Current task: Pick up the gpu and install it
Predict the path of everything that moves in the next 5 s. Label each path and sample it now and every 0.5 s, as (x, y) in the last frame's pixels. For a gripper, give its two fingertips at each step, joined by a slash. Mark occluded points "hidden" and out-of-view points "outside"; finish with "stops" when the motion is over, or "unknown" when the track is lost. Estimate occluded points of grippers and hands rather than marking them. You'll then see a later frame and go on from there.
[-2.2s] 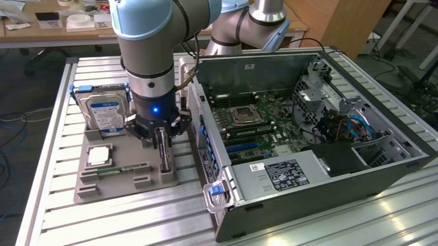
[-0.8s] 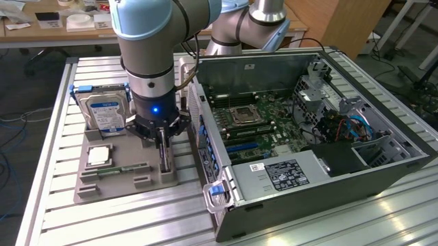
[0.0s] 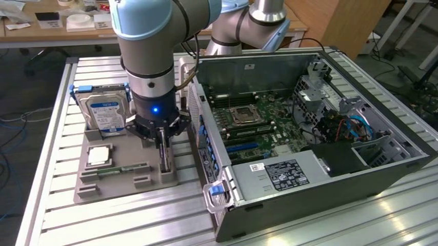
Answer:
slim graphics card: (163, 146) (163, 145) (162, 143) (162, 142) (162, 140) (162, 138) (162, 136) (161, 135) (161, 133) stops
gripper: (166, 145)/(159, 146) (166, 145)/(159, 146) (166, 143)/(158, 144) (166, 141)/(158, 142) (166, 138)/(158, 139) (165, 135)/(157, 135) (165, 133)/(157, 134) (165, 133)/(157, 134) (165, 132)/(157, 133) (165, 131)/(157, 131) (165, 128)/(156, 129)

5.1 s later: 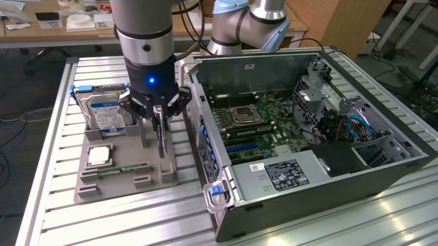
slim graphics card: (161, 131) (160, 128) (160, 125) (160, 123) (159, 121) (159, 119) (159, 117) (159, 115) stops
gripper: (165, 128)/(156, 129) (164, 125)/(156, 126) (164, 122)/(156, 123) (164, 119)/(155, 120) (163, 116)/(155, 117) (163, 113)/(154, 114) (163, 111)/(154, 112) stops

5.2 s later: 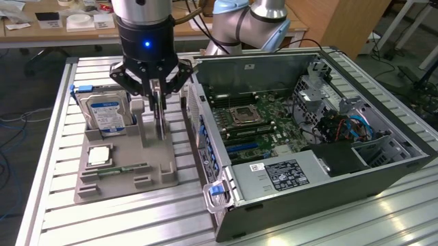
slim graphics card: (158, 111) (158, 106) (157, 100) (156, 95) (156, 92) (156, 91) (156, 90) stops
gripper: (163, 107)/(154, 108) (162, 100)/(153, 101) (161, 94)/(152, 95) (161, 90)/(151, 91) (161, 88)/(151, 88) (161, 87)/(151, 87) stops

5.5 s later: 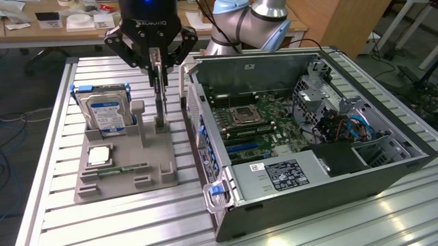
slim graphics card: (159, 87) (162, 87) (165, 87) (168, 86) (172, 86) (176, 85) (181, 85) (185, 84) (189, 84) (194, 83) (197, 83)
gripper: (164, 84)/(154, 84) (166, 83)/(156, 84) (169, 83)/(159, 84) (172, 83)/(162, 83) (175, 83)/(166, 83) (179, 82)/(170, 83) (183, 82)/(174, 82) (187, 81)/(178, 82) (191, 81)/(182, 82) (195, 81)/(186, 81) (200, 80)/(191, 81)

